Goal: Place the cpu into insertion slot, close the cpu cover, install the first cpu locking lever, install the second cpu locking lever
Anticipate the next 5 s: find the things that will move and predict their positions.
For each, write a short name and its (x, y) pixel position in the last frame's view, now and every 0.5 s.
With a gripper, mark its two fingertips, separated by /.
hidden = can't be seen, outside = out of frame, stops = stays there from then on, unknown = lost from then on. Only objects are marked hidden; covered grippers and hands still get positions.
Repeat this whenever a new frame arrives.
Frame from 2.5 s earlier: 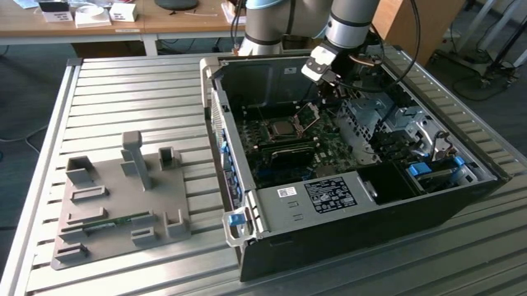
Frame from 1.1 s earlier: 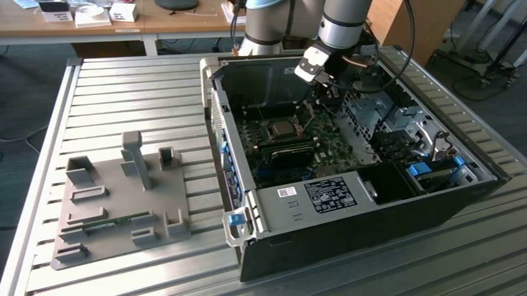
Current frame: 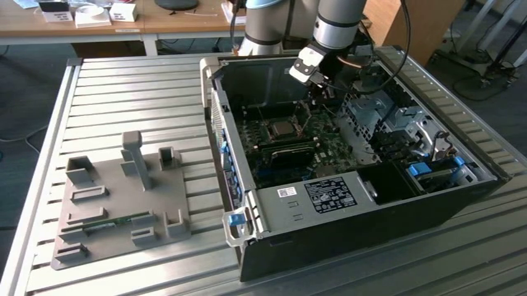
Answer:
metal CPU socket cover: (302, 116) (301, 116) (300, 116) (298, 116) (293, 119) (282, 128) stops
gripper: (313, 110)/(312, 110) (310, 110)/(310, 110) (309, 111)/(308, 111) (307, 111)/(307, 111) (305, 112)/(305, 112) (304, 112)/(304, 112) (304, 112)/(304, 112) (303, 113)/(303, 112) stops

